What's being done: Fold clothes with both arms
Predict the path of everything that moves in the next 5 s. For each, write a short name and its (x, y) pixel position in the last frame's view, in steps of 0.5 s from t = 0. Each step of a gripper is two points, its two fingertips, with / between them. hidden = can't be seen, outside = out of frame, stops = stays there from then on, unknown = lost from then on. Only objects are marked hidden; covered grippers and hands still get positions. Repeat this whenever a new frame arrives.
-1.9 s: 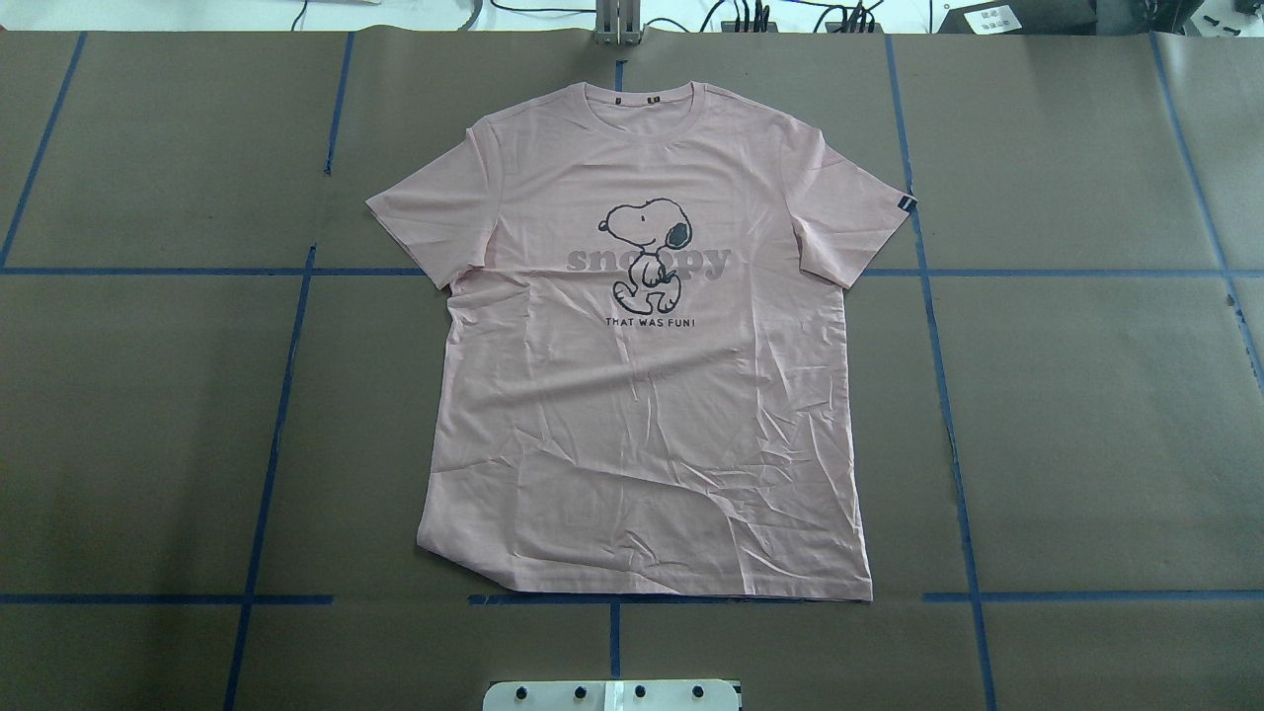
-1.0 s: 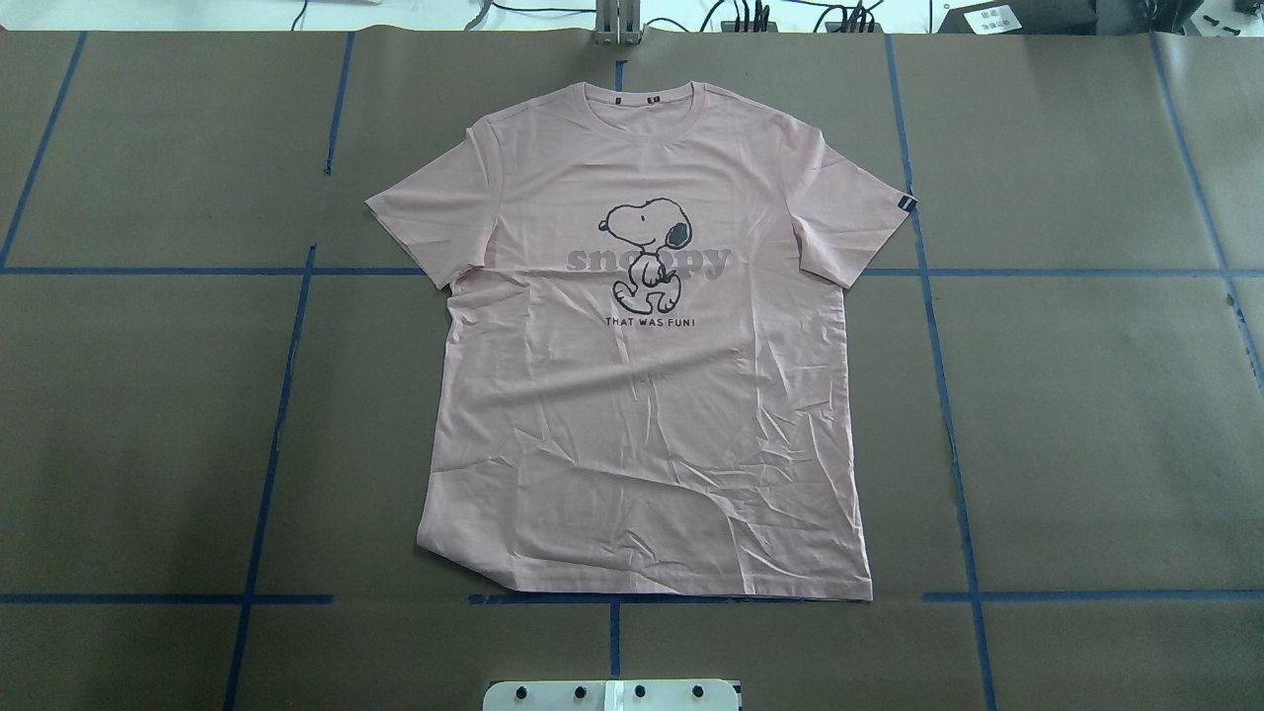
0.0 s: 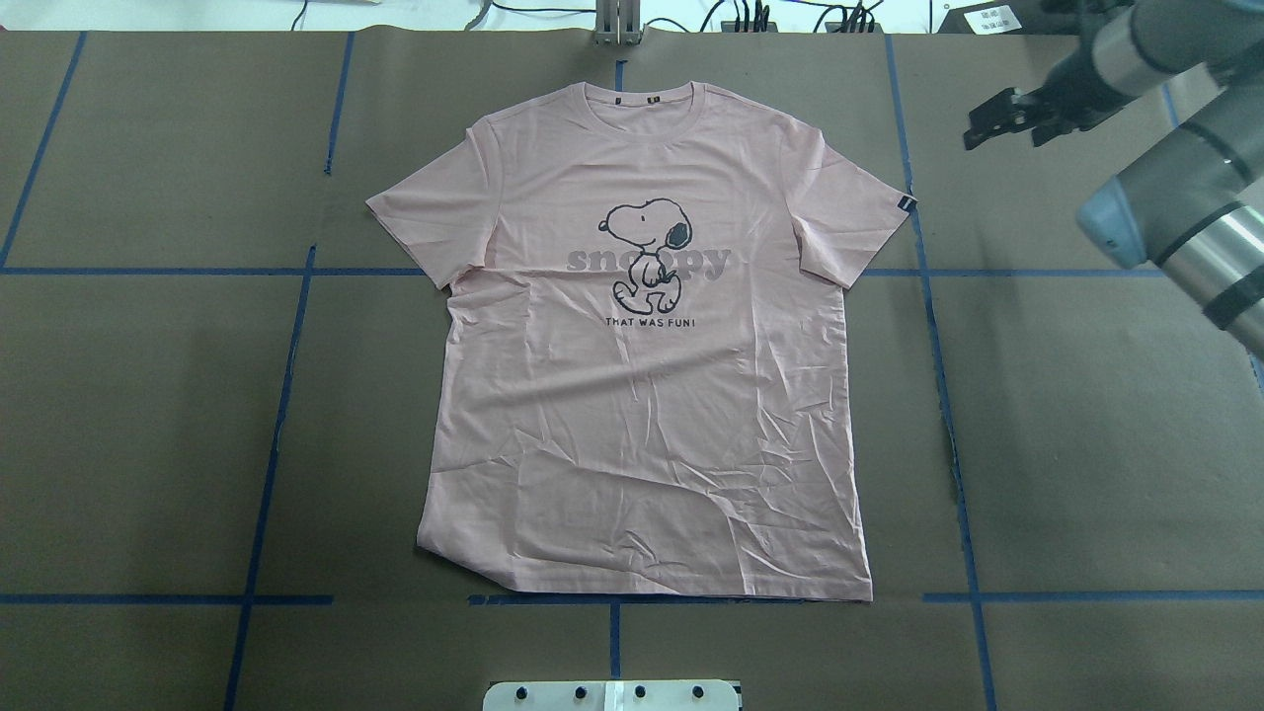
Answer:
robot's left gripper: outside outside/(61, 151) (5, 129)/(68, 142) (6, 130)/(69, 143) (6, 130)/(69, 143) (6, 130)/(70, 142) (7, 129)/(70, 141) (11, 127)/(72, 138) (14, 124)/(74, 136) (17, 119)/(77, 130) (43, 100)/(107, 103)
robot's right gripper: (969, 144)/(1032, 140) (863, 169)/(926, 166) (873, 187)/(935, 183) (878, 201)/(938, 197) (883, 207)/(931, 204) (889, 202)/(910, 201) (885, 188)/(889, 188) (833, 157)/(834, 157) (751, 153)/(752, 152) (716, 160)/(719, 160) (690, 166)/(740, 163)

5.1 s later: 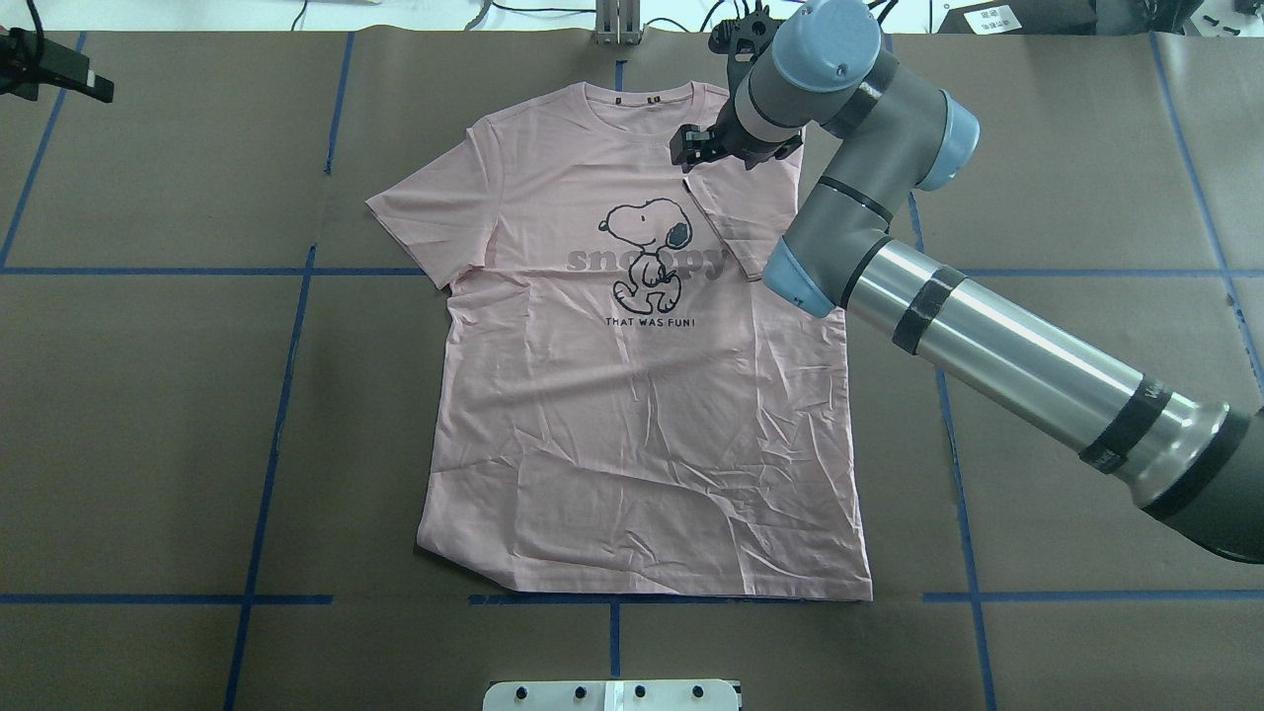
robot's left gripper: (63, 101)/(128, 102) (235, 151)/(302, 140) (338, 186)/(403, 179) (359, 200)/(422, 197) (354, 205)/(415, 202) (359, 205)/(411, 203) (387, 202)/(395, 202) (436, 166)/(437, 166) (540, 141)/(541, 141) (571, 177)/(573, 177) (557, 180)/(604, 169)
robot's right gripper: (689, 168)/(744, 165) (740, 175)/(812, 181) (807, 182)/(883, 191) (810, 183)/(885, 192) (809, 185)/(884, 194) (809, 187)/(885, 195) (813, 190)/(888, 198) (814, 188)/(889, 197) (818, 190)/(894, 198) stops

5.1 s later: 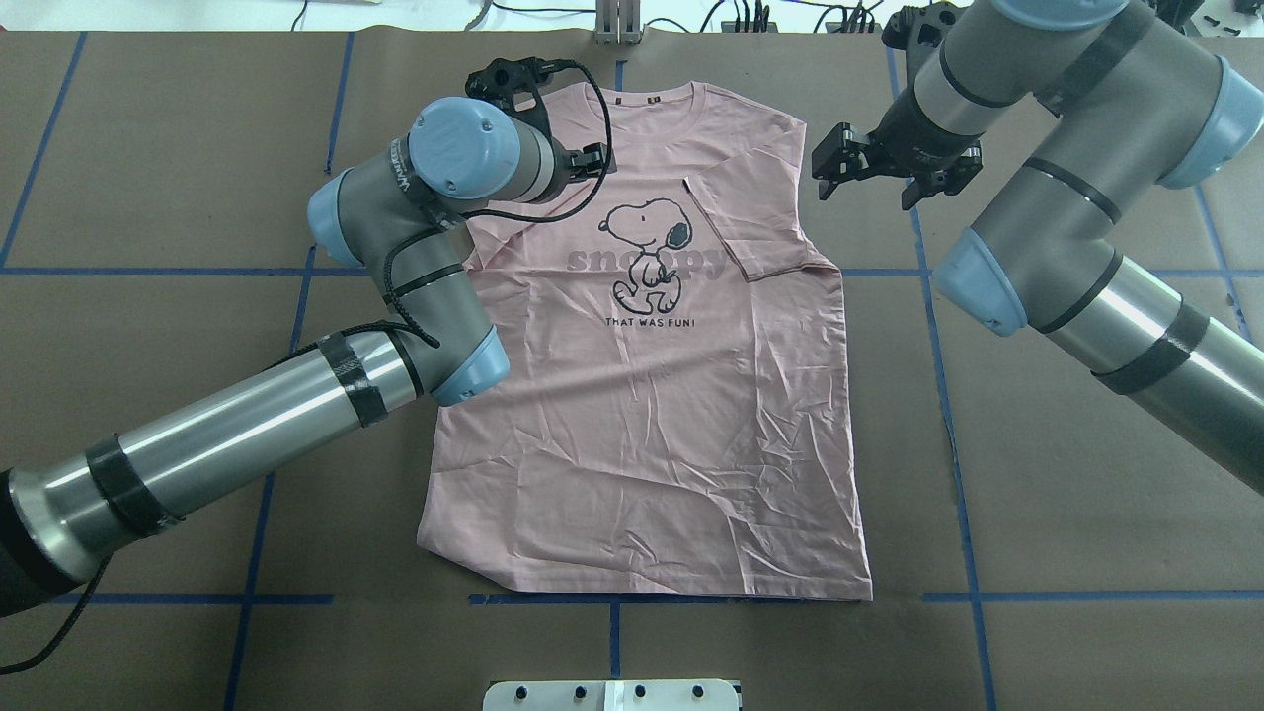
robot's left gripper: (546, 183)/(601, 170) (472, 202)/(535, 189) (460, 213)/(522, 199) (461, 220)/(523, 206) (475, 237)/(536, 221) (488, 236)/(549, 220) (523, 239)/(584, 222) (559, 284)/(622, 269) (506, 305)/(575, 290) (469, 314)/(541, 299) (429, 335)/(507, 323)
robot's right gripper: (823, 195)/(899, 204) (820, 196)/(896, 205) (819, 196)/(895, 205) (818, 196)/(894, 204) (820, 196)/(896, 204) (821, 193)/(897, 202) (824, 190)/(900, 199) (827, 188)/(903, 197) (827, 188)/(903, 197) (848, 231)/(925, 239) (831, 368)/(911, 382)

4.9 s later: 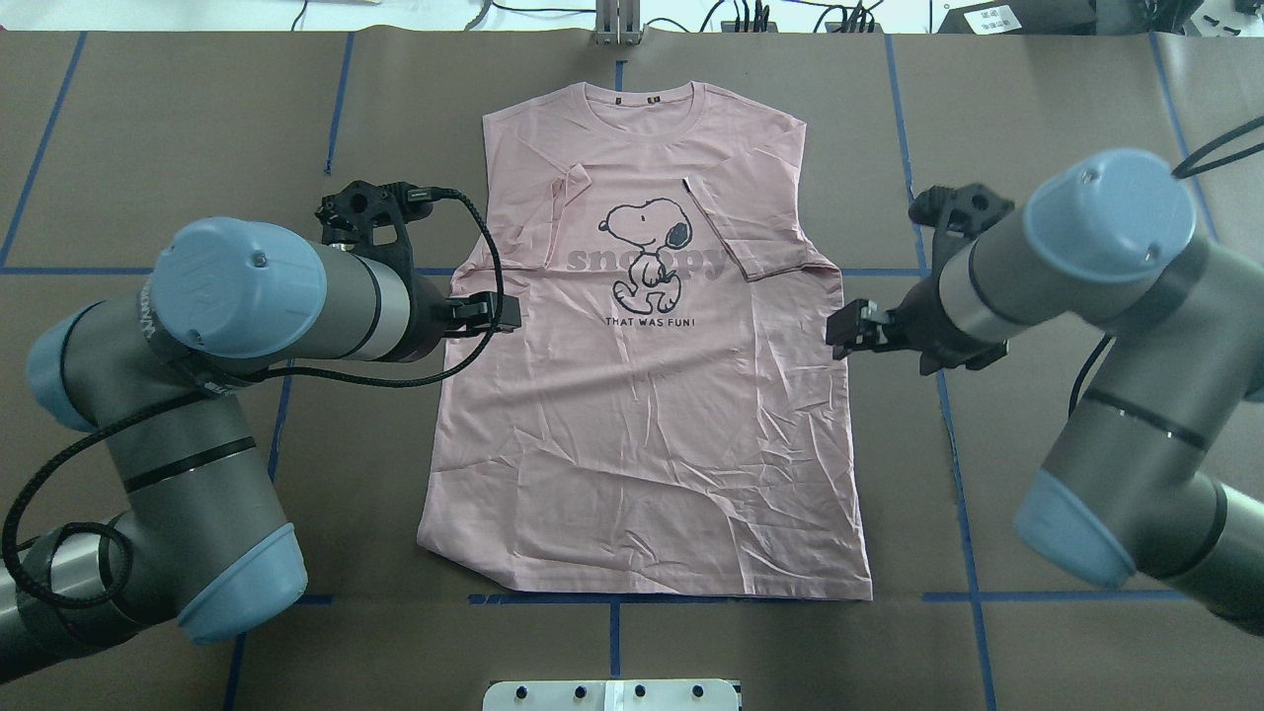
robot's right gripper: (838, 349)/(918, 362) (820, 466)/(896, 480) (808, 529)/(883, 540) (812, 547)/(887, 556) (813, 553)/(883, 562) (836, 556)/(852, 558) (841, 559)/(848, 560) (823, 566)/(888, 573) (820, 570)/(896, 577) (824, 573)/(889, 580) (831, 574)/(873, 578)

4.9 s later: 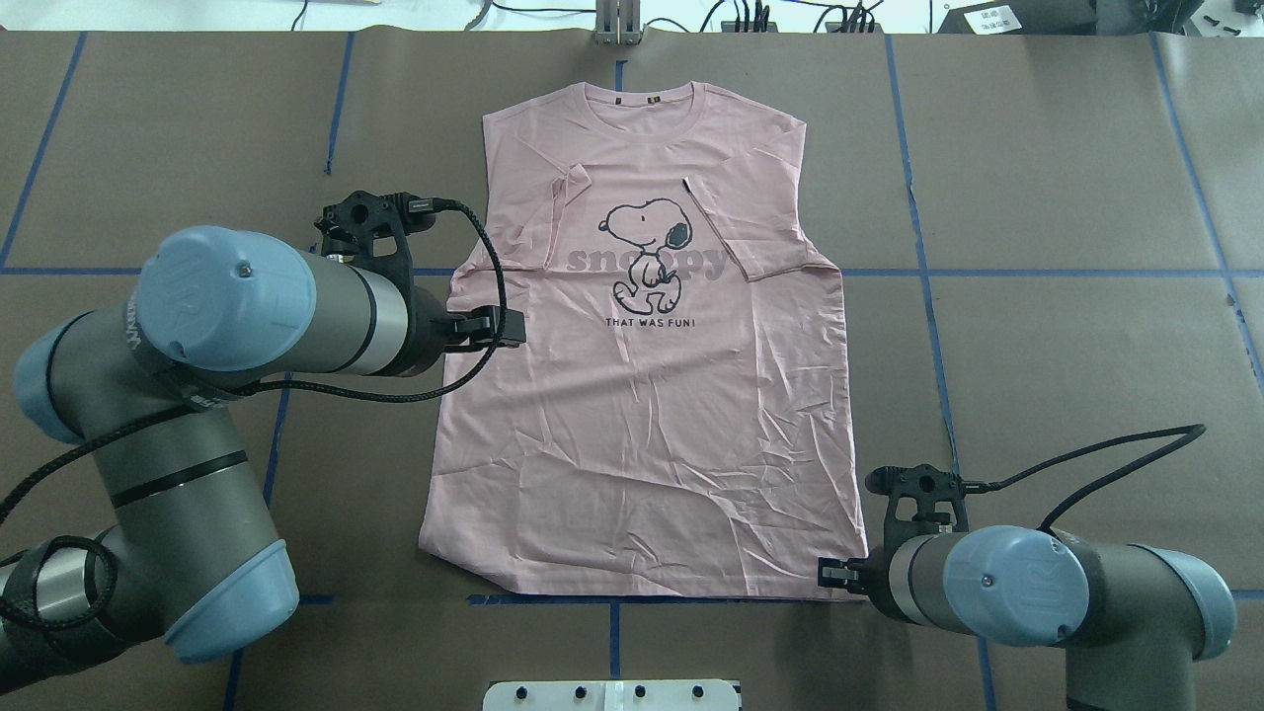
robot's left gripper: (437, 346)/(517, 336) (437, 346)/(516, 336) (439, 345)/(518, 335) (440, 346)/(519, 335) (441, 349)/(520, 338) (452, 419)/(529, 402) (444, 518)/(518, 489) (424, 571)/(497, 544) (421, 574)/(493, 548) (420, 562)/(487, 539) (425, 557)/(484, 536)
robot's right gripper: (830, 574)/(876, 579) (833, 572)/(870, 575) (833, 574)/(866, 577) (834, 575)/(853, 576) (841, 574)/(843, 575) (837, 572)/(839, 572) (832, 571)/(835, 572) stops

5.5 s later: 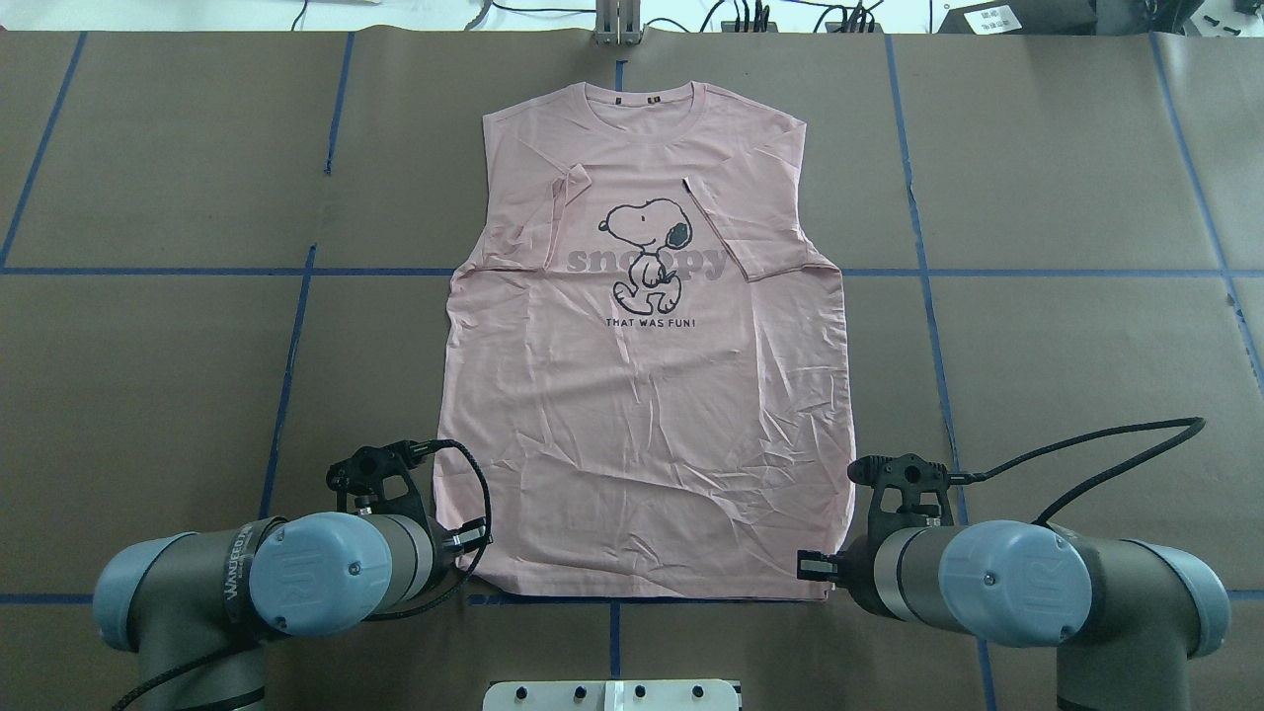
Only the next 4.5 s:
pink Snoopy T-shirt: (646, 354) (645, 355) (644, 367) (646, 410) (647, 437) (646, 379) (645, 330) (641, 304) (640, 283) (641, 276)
robot's left gripper: (449, 549)/(472, 541) (463, 546)/(465, 545) (458, 560)/(460, 559) (441, 611)/(443, 611) (439, 638)/(441, 637) (432, 504)/(433, 504) (432, 387)/(433, 387) (438, 275)/(439, 274) (443, 220)/(444, 220) (461, 197)/(462, 197)
robot's right gripper: (823, 567)/(826, 568) (824, 567)/(826, 567) (833, 580)/(836, 580) (868, 642)/(871, 642) (869, 631)/(872, 631) (835, 498)/(838, 498) (827, 321)/(830, 322) (817, 209)/(819, 210) (804, 146)/(806, 147) (796, 137)/(798, 138)

